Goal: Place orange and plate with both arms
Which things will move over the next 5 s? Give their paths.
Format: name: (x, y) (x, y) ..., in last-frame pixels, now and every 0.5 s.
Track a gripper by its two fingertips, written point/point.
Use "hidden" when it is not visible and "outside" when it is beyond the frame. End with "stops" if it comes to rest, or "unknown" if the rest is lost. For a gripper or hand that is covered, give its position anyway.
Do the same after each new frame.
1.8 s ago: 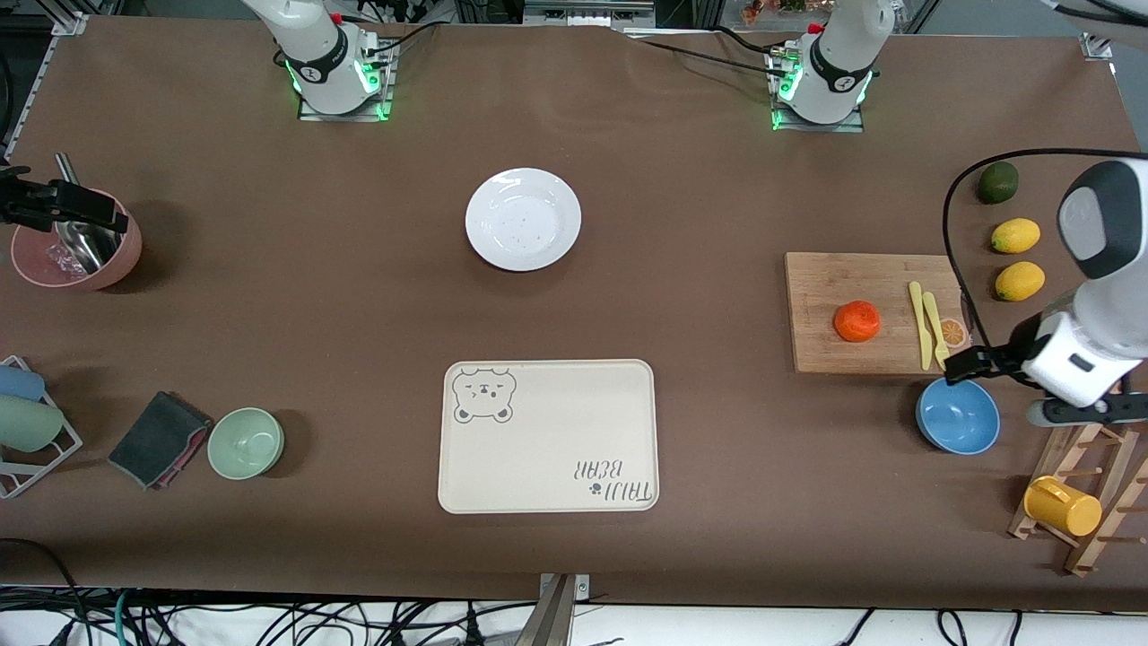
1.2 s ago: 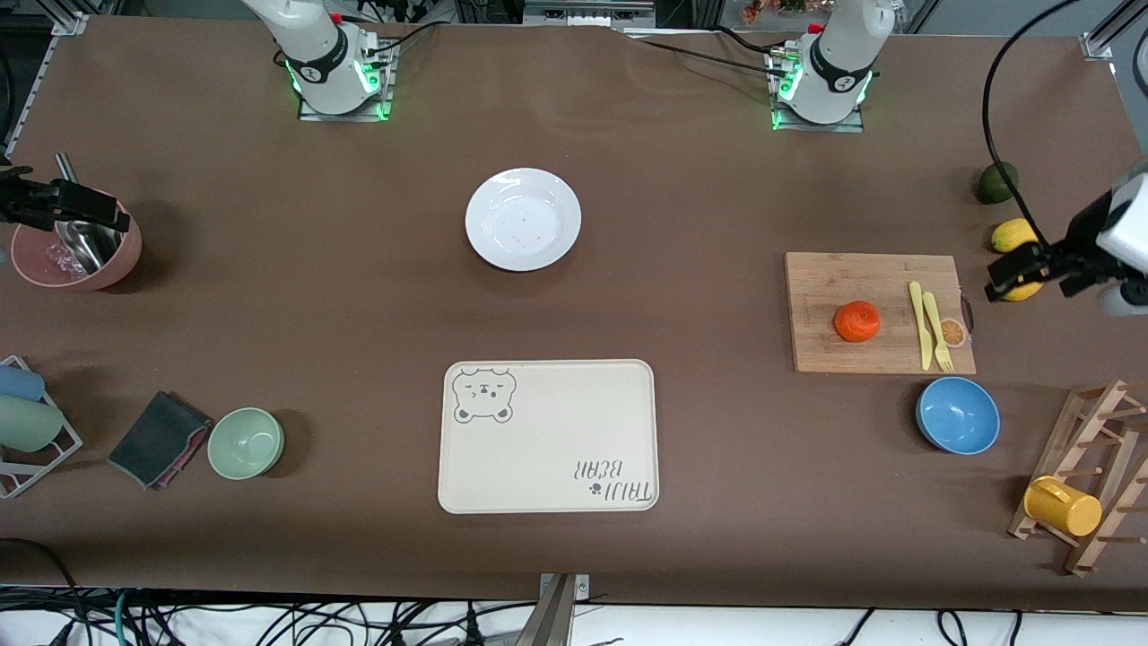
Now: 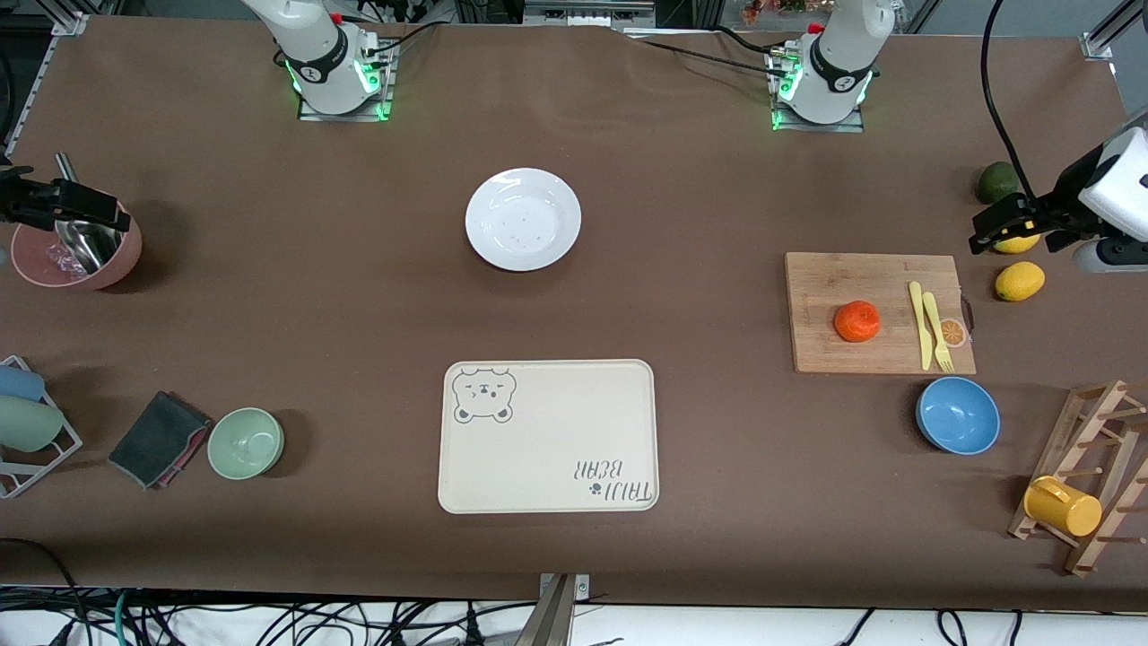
orange: (857, 321) (857, 321) (857, 321) (857, 321) (857, 321) (857, 321) (857, 321) (857, 321) (845, 324) (810, 331) (787, 336)
robot's left gripper: (975, 246)/(1046, 245) (971, 247)/(1042, 245) (967, 249)/(1037, 248) (967, 249)/(1037, 248) (967, 249)/(1037, 248) (958, 257)/(1026, 256) (887, 320)/(943, 319) (853, 334)/(903, 333) (835, 324)/(881, 323) (836, 323)/(872, 323) (700, 322)/(737, 314)

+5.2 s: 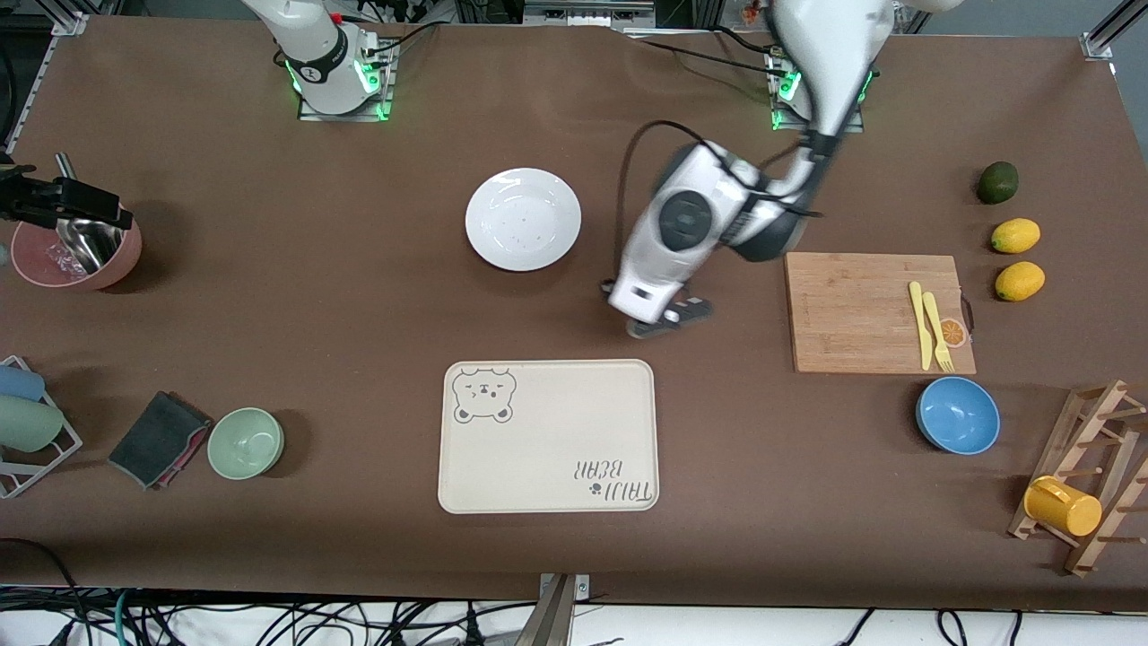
robot's left gripper: (620, 298)/(656, 287) (510, 236)/(542, 224) (494, 220)/(534, 205) (558, 261)/(605, 238) (736, 318)/(790, 303) (907, 348)/(960, 337) (980, 342)/(1042, 332) (965, 269)/(1035, 265) (964, 246)/(1033, 242) (969, 235)/(1041, 237) (968, 232)/(1042, 236)
robot's right gripper: (59, 221)/(126, 221) (59, 221)/(126, 221) (58, 221)/(125, 222) (54, 221)/(122, 222) (54, 233)/(122, 235) (129, 276)/(189, 269) (259, 306)/(306, 302) (371, 292)/(409, 289) (422, 259)/(450, 251) (449, 232)/(473, 219) (460, 229)/(477, 220)

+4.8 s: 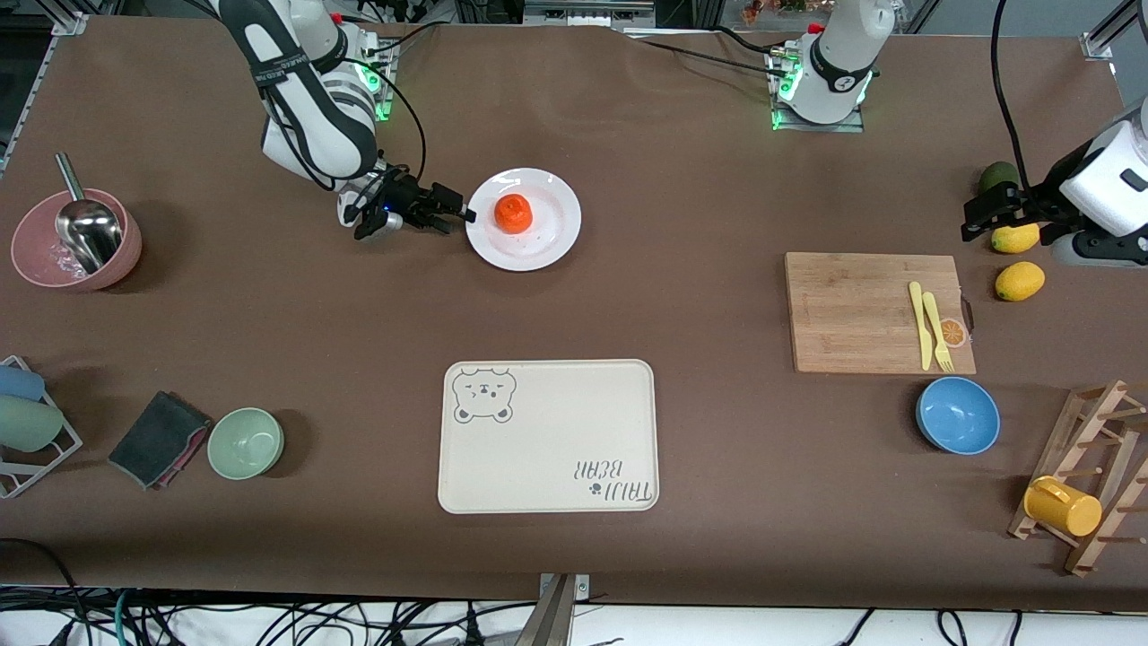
orange: (513, 214) (513, 214) (513, 214) (515, 215) (521, 235) (528, 260) (529, 331) (522, 383) (517, 396) (512, 409) (510, 420)
white plate: (522, 219) (522, 219) (522, 219) (524, 221) (530, 241) (537, 267) (539, 335) (533, 387) (527, 399) (521, 414) (519, 424)
robot's right gripper: (452, 228)/(474, 218) (466, 227)/(478, 220) (475, 227)/(485, 221) (482, 225)/(484, 224) (484, 229)/(486, 227) (490, 266)/(491, 266) (485, 339)/(486, 339) (482, 394)/(482, 394) (479, 399)/(480, 399) (471, 411)/(472, 411) (470, 424)/(471, 424)

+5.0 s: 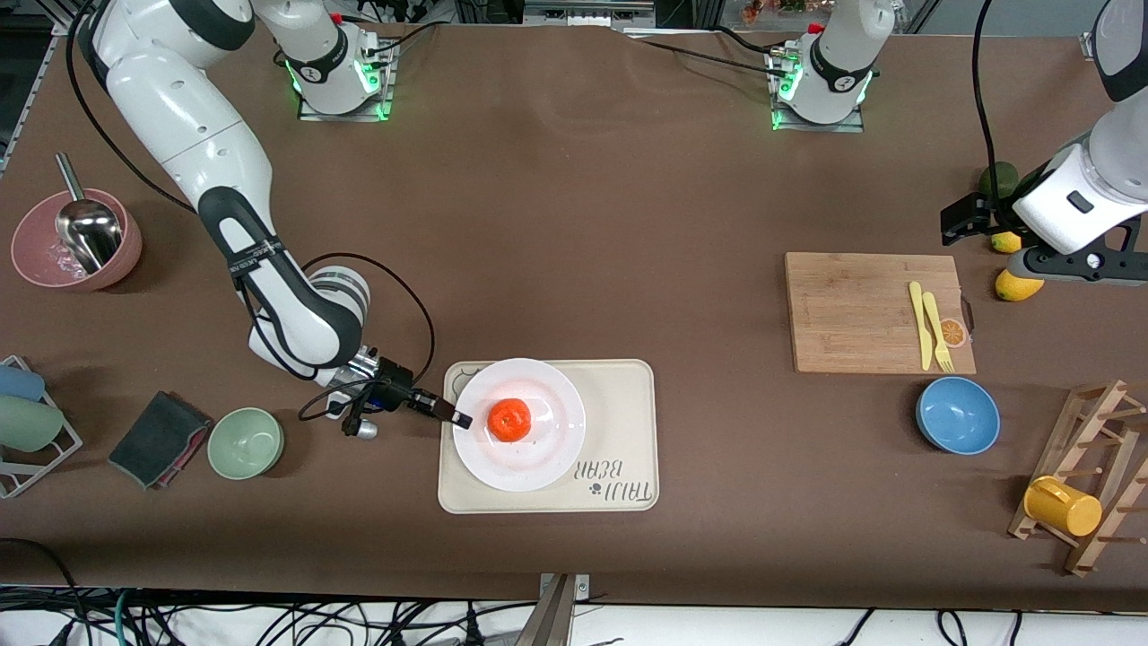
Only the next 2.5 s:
robot's right gripper: (470, 423)/(470, 423) (469, 425)/(472, 426) (456, 429)/(468, 429) (393, 407)/(415, 391) (235, 317)/(271, 291) (143, 249)/(203, 238)

